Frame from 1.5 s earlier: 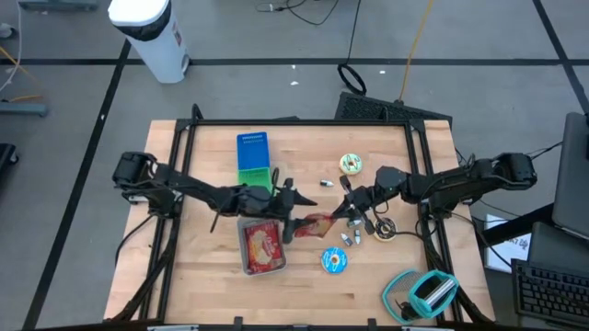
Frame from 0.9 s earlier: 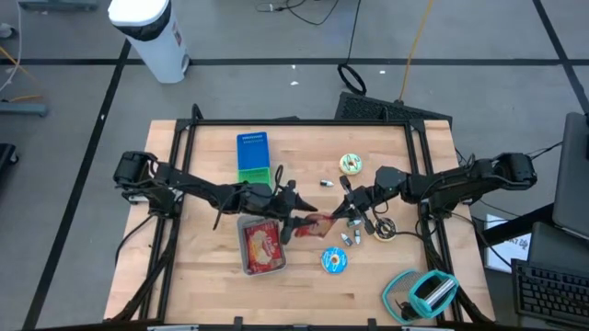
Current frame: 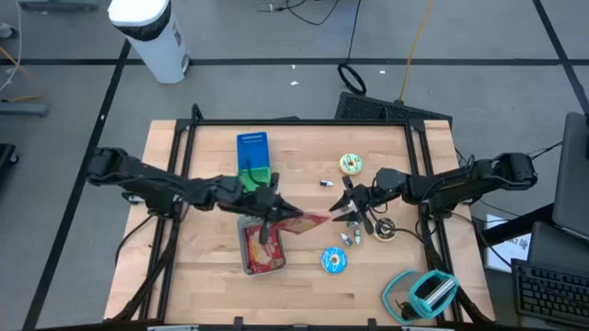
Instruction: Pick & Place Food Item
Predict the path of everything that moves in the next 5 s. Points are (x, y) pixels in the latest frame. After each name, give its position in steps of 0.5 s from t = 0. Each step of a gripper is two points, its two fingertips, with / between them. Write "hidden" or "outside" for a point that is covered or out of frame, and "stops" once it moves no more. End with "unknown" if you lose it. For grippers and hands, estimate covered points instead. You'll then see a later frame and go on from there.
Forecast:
red snack packet: (303, 222) (290, 225) (277, 228) (267, 233) (270, 244) (270, 245) (270, 247) (268, 246) stops
robot's left gripper: (303, 214)/(303, 214) (270, 213)/(270, 213) (262, 216)/(262, 216) (263, 220)/(263, 220) (268, 228)/(268, 228) (268, 229)/(269, 230) (268, 228)/(271, 238) (256, 218)/(261, 233) (248, 202)/(257, 216) (250, 193)/(260, 206) (250, 193)/(260, 207)
robot's right gripper: (332, 219)/(329, 211) (332, 219)/(327, 207) (332, 218)/(327, 207) (332, 218)/(327, 207) (331, 218)/(327, 207) (331, 218)/(327, 207) (332, 218)/(327, 207) (332, 218)/(327, 207) (315, 230)/(312, 219) (295, 237)/(293, 228) (284, 238)/(282, 228)

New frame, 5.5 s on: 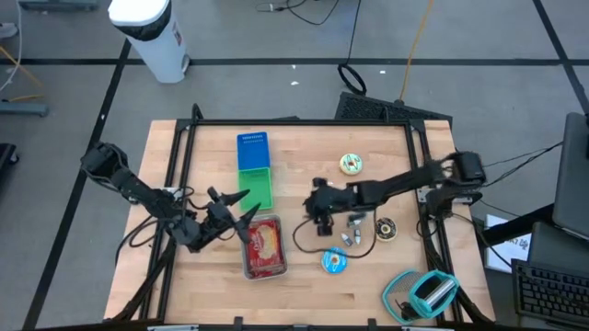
small bottle with blue cap: (354, 217) hidden (354, 217) (354, 217) (354, 217) (351, 216) (337, 209) (331, 206) stops
robot's left gripper: (251, 191)/(261, 204) (261, 190)/(270, 203) (269, 186)/(276, 199) (271, 186)/(278, 198) (270, 184)/(278, 197) (271, 185)/(278, 197) (274, 184)/(281, 196) (291, 187)/(295, 201) (322, 198)/(325, 214) stops
robot's right gripper: (305, 215)/(304, 204) (347, 205)/(347, 195) (360, 208)/(361, 199) (359, 219)/(359, 210) (360, 219)/(359, 212) (358, 217)/(357, 212) (338, 208)/(338, 203) (333, 206)/(333, 201) stops

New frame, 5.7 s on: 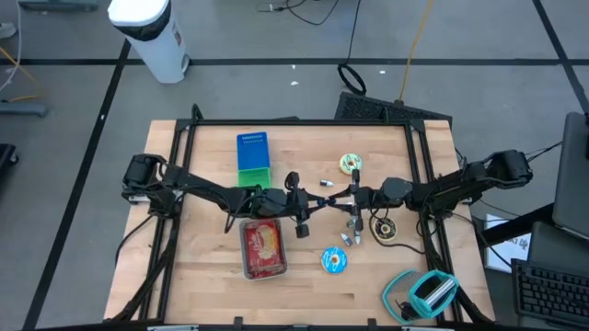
small bottle with blue cap: (327, 202) (321, 194) (297, 172) (259, 150) (255, 150) (251, 150) hidden hidden hidden hidden hidden
robot's left gripper: (324, 197)/(325, 203) (318, 189)/(319, 194) (293, 169)/(296, 174) (258, 148)/(262, 150) (250, 144)/(254, 146) (250, 147)/(254, 149) (247, 145)/(255, 149) (247, 138)/(258, 145) (259, 151)/(267, 161) (261, 156)/(269, 165) (262, 159)/(269, 169)
robot's right gripper: (329, 206)/(328, 201) (329, 204)/(329, 193) (329, 207)/(329, 193) (328, 203)/(329, 189) (328, 203)/(329, 190) (328, 202)/(329, 189) (328, 202)/(329, 189) (328, 203)/(329, 190) (335, 204)/(337, 193) (331, 192)/(333, 181) (326, 188)/(328, 177)

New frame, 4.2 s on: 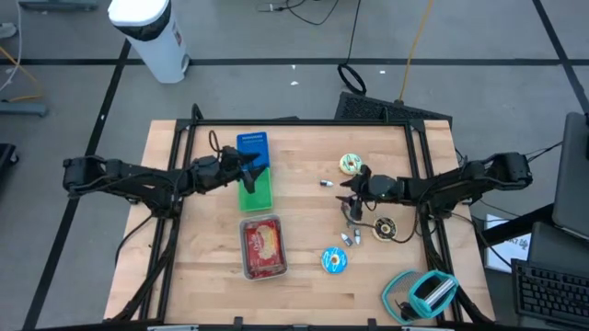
small white bottle with dark cap: (327, 183) (326, 183) (326, 183) (324, 184) (318, 185) (313, 187) stops
robot's left gripper: (261, 154)/(268, 164) (262, 156)/(269, 166) (262, 159)/(269, 169) (262, 160)/(269, 170) (265, 166)/(270, 171) (271, 177)/(276, 181) (304, 186)/(310, 192) (312, 184)/(318, 189) stops
robot's right gripper: (336, 196)/(339, 185) (327, 189)/(330, 178) (326, 188)/(328, 179) (327, 186)/(327, 183) (321, 184)/(322, 181) (313, 190)/(313, 185) stops

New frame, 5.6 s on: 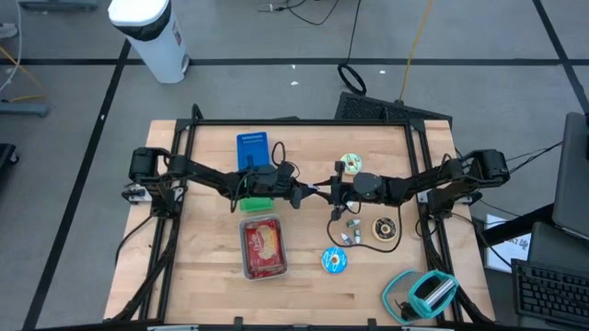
small white bottle with dark cap: (312, 188) (294, 174) (277, 160) (260, 150) (251, 148) (252, 151) (259, 156) (263, 159) stops
robot's left gripper: (314, 188)/(316, 190) (315, 181)/(317, 184) (293, 159)/(295, 163) (256, 148)/(260, 150) (252, 146)/(256, 148) (251, 147)/(255, 149) (248, 146)/(258, 150) stops
robot's right gripper: (311, 191)/(312, 186) (312, 197)/(314, 184) (317, 198)/(318, 184) (322, 193)/(324, 180) (322, 193)/(324, 180) (322, 193)/(324, 180) (322, 193)/(324, 180) (327, 207)/(327, 195) (346, 208)/(346, 196) (348, 213)/(348, 202) (346, 217)/(346, 205)

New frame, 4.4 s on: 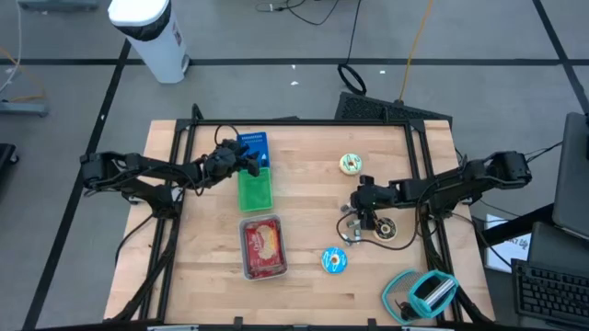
small white bottle with dark cap: (347, 207) (347, 207) (345, 207) (343, 208) (343, 207) (343, 207) (343, 207) (343, 208) (339, 208) (333, 204) (330, 198)
robot's left gripper: (250, 147)/(260, 152) (250, 147)/(260, 152) (250, 147)/(260, 152) (250, 147)/(260, 152) (250, 147)/(260, 152) (250, 147)/(260, 152) (250, 147)/(260, 152) (250, 147)/(260, 152) (252, 149)/(262, 153) (270, 161)/(276, 165) (298, 179)/(302, 185)
robot's right gripper: (349, 211)/(349, 200) (347, 217)/(347, 206) (343, 216)/(343, 205) (340, 213)/(341, 202) (341, 213)/(342, 202) (341, 214)/(342, 202) (341, 214)/(342, 202) (341, 213)/(342, 205) (339, 212)/(339, 208) (327, 203)/(327, 199) (317, 194)/(317, 189)

